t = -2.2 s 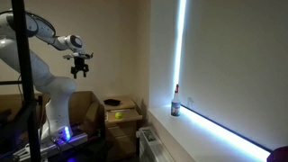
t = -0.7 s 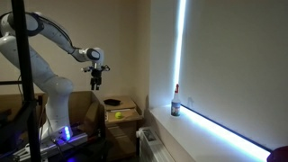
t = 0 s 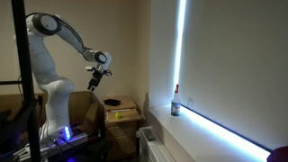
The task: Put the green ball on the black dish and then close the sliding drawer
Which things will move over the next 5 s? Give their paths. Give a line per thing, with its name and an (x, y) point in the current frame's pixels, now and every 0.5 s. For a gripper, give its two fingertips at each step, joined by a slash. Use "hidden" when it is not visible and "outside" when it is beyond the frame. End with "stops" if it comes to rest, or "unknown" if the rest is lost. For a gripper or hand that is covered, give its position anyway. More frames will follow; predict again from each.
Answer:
gripper: (93, 91)/(89, 90) (93, 92)/(90, 91) (92, 96)/(89, 95) (95, 98)/(93, 96) (95, 95)/(93, 94) (93, 101)/(89, 100) (97, 104)/(94, 102) (108, 109)/(106, 106) (110, 116)/(110, 112) (115, 112)/(115, 109) (117, 112)/(118, 109)

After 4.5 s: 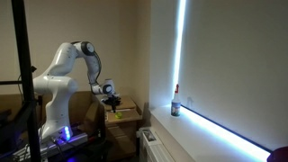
gripper: (115, 112)/(115, 109) (117, 112)/(118, 109) (121, 110)/(123, 106) (116, 113)/(119, 109) (116, 113)/(118, 109) (116, 113)/(118, 108) (115, 113)/(118, 109) (115, 116)/(118, 112) (116, 115)/(118, 110) stops

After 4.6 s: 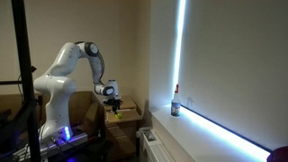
green tennis ball: (119, 116) (119, 116) (119, 116) (119, 116) (119, 116) (119, 116) (119, 116) (116, 115) (113, 111) (111, 107) (106, 98)
gripper: (116, 114)/(119, 109) (117, 114)/(120, 110) (115, 116)/(118, 112) (115, 116)/(119, 112) (116, 117)/(120, 113) (116, 118)/(121, 114) (118, 118)/(121, 115) (117, 117)/(119, 114) (114, 114)/(116, 111) (114, 113)/(115, 109) (107, 100)/(107, 96)

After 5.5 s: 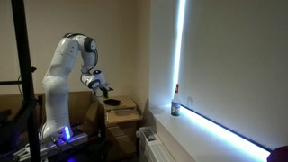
green tennis ball: (106, 95) (105, 96) (104, 96) (104, 96) (106, 95) (109, 95) (107, 93) (102, 91) (103, 87) stops
gripper: (107, 98)/(107, 94) (107, 98)/(106, 95) (105, 97)/(105, 93) (105, 97)/(105, 93) (105, 97)/(105, 93) (113, 97)/(112, 94) (101, 94)/(100, 91) (102, 94)/(100, 91) (104, 88)/(103, 84) stops

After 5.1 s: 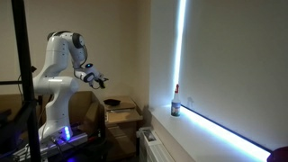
green tennis ball: (103, 86) (105, 98) (103, 94) (103, 92) (106, 90) (107, 86) (109, 91) (110, 94) (108, 91) (110, 92) (111, 94)
gripper: (104, 87)/(103, 84) (107, 99)/(106, 96) (105, 95)/(104, 92) (105, 92)/(104, 89) (108, 92)/(108, 89) (108, 86)/(108, 83) (110, 93)/(111, 90) (111, 97)/(112, 95) (109, 93)/(110, 90) (113, 95)/(114, 93) (112, 95)/(114, 93)

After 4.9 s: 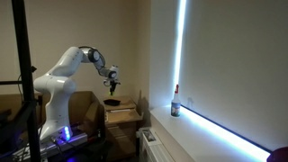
green tennis ball: (111, 93) (111, 96) (111, 95) (112, 95) (113, 96) (112, 96) (112, 96) (113, 96) (112, 98) (112, 100) (112, 101)
gripper: (112, 95)/(113, 92) (111, 98)/(113, 96) (111, 98)/(112, 96) (112, 97)/(113, 94) (113, 98)/(113, 95) (112, 98)/(113, 95) (113, 97)/(114, 94) (114, 96)/(116, 91) (115, 100)/(118, 96) (118, 107)/(123, 105) (120, 109)/(125, 109)

